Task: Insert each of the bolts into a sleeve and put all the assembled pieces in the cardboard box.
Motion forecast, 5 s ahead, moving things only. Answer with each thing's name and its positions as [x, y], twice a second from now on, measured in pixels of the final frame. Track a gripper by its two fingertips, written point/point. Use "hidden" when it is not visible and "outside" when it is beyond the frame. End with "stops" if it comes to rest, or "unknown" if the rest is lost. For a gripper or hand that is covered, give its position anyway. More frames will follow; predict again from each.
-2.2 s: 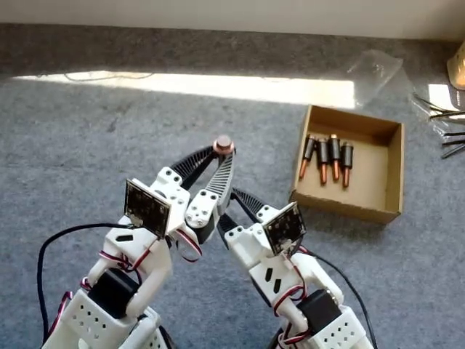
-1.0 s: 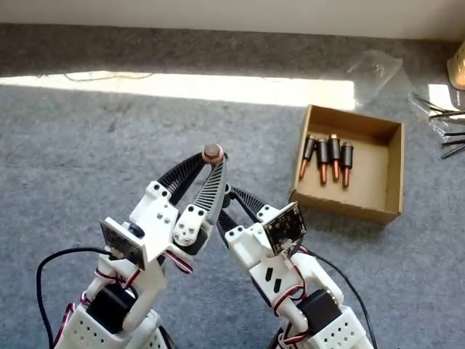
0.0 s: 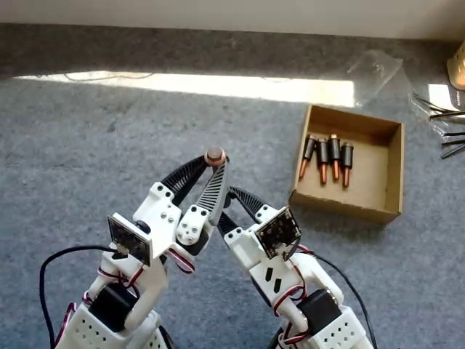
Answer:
copper bolt: [217, 164] [218, 167] [220, 172] [222, 178] [222, 183] [222, 187] [223, 194] [226, 195] [232, 193] [241, 188] [293, 185]
black sleeve: [224, 199] [224, 199] [224, 199] hidden [222, 198] [222, 199] [222, 199] [226, 197] [232, 194] [241, 189] [293, 187]
left gripper: [210, 156]/[227, 158] [212, 159]/[229, 161] [214, 166]/[230, 167] [217, 172]/[232, 172] [217, 176]/[232, 177] [216, 179]/[234, 181] [216, 177]/[240, 185] [183, 162]/[211, 167] [129, 137]/[159, 135] [106, 144]/[109, 144] [122, 180]/[126, 180]
right gripper: [214, 197]/[229, 189] [214, 197]/[229, 189] [214, 197]/[229, 189] [214, 197]/[229, 189] [214, 197]/[229, 189] [214, 197]/[229, 189] [214, 198]/[229, 190] [217, 195]/[233, 188] [222, 191]/[240, 185] [232, 186]/[250, 180] [283, 185]/[301, 183]

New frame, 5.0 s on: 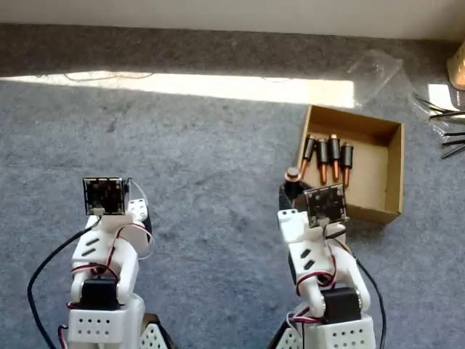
copper bolt: [293, 185] [329, 165] [353, 154] [358, 156] [359, 163] [359, 165] hidden hidden hidden [358, 165] [358, 165]
black sleeve: [293, 187] [329, 167] [353, 153] hidden hidden hidden hidden hidden hidden [358, 158] [358, 158]
left gripper: [122, 180]/[126, 180] [125, 203]/[130, 203] [128, 223]/[132, 223] [129, 231]/[133, 231] [129, 231]/[133, 231] [129, 231]/[133, 231] [123, 231]/[128, 231] [119, 230]/[124, 230] stops
right gripper: [283, 185]/[301, 183] [317, 166]/[337, 165] [343, 153]/[361, 153] [351, 153]/[367, 154] [349, 157]/[368, 159] [350, 153]/[371, 155] [349, 126]/[370, 128] [341, 128]/[360, 129] [332, 157]/[345, 157] [322, 186]/[331, 186] [320, 199]/[326, 198]

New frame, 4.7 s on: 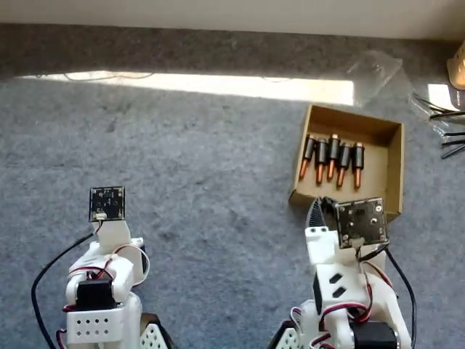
right gripper: [318, 198]/[325, 197] [322, 200]/[327, 199] [324, 197]/[329, 197] [312, 201]/[317, 200] [294, 219]/[298, 217] [298, 225]/[302, 224] [304, 230]/[308, 229] [305, 244]/[310, 243] stops

